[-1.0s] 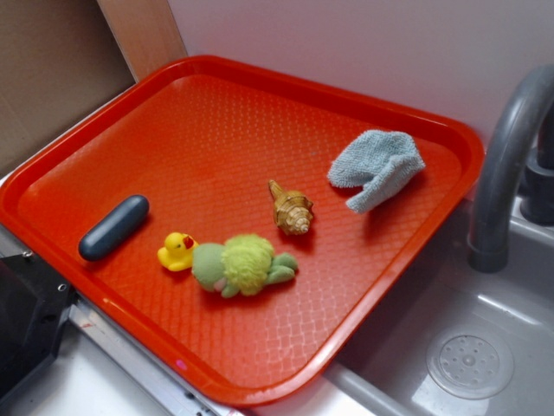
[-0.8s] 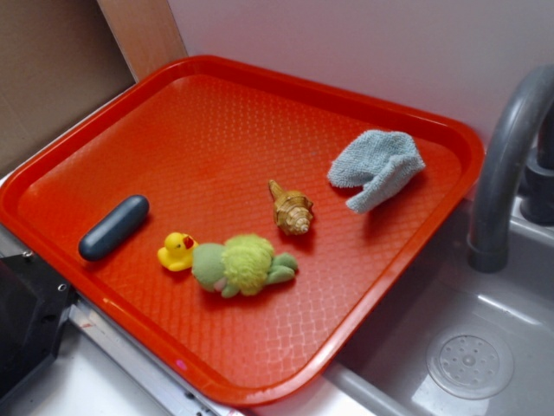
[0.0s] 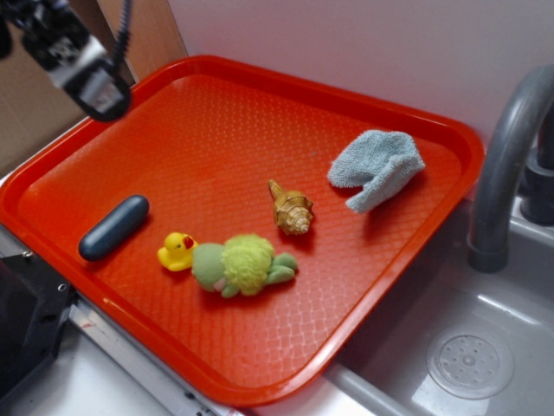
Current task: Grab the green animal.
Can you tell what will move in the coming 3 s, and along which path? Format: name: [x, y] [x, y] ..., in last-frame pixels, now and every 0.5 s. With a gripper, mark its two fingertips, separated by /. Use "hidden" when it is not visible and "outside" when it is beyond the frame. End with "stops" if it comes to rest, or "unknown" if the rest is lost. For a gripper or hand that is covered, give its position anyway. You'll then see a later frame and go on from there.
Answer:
green plush animal: [242, 266] [242, 266] [242, 266] [242, 267] [239, 269] [235, 252] [200, 180]
black robot gripper: [114, 114]/[57, 19] [222, 224]/[186, 132] [252, 298]/[230, 217] [238, 310]/[225, 236] [237, 315]/[227, 246] [237, 289]/[225, 239] [217, 220]/[197, 171]

